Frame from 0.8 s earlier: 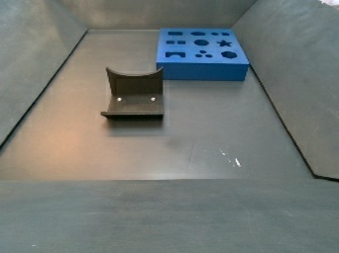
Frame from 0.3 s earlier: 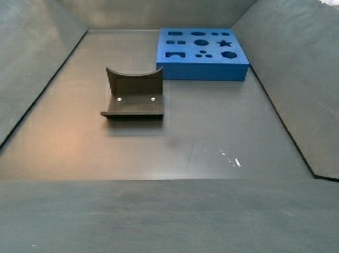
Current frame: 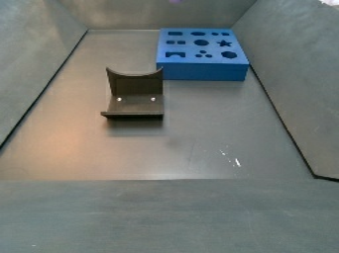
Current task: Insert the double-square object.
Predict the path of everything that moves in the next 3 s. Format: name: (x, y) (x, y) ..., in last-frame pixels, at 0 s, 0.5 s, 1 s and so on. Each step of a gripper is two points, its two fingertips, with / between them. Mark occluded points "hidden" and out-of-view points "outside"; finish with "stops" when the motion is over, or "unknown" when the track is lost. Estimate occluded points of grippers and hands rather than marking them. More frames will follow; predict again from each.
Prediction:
purple double-square peg: (176, 1) (177, 4) (177, 9) (177, 14) (177, 19) (177, 24) (177, 25)
robot gripper: outside outside outside (186, 9)/(185, 6) (185, 16)/(184, 13) (184, 22)/(183, 19) (183, 23)/(183, 20)

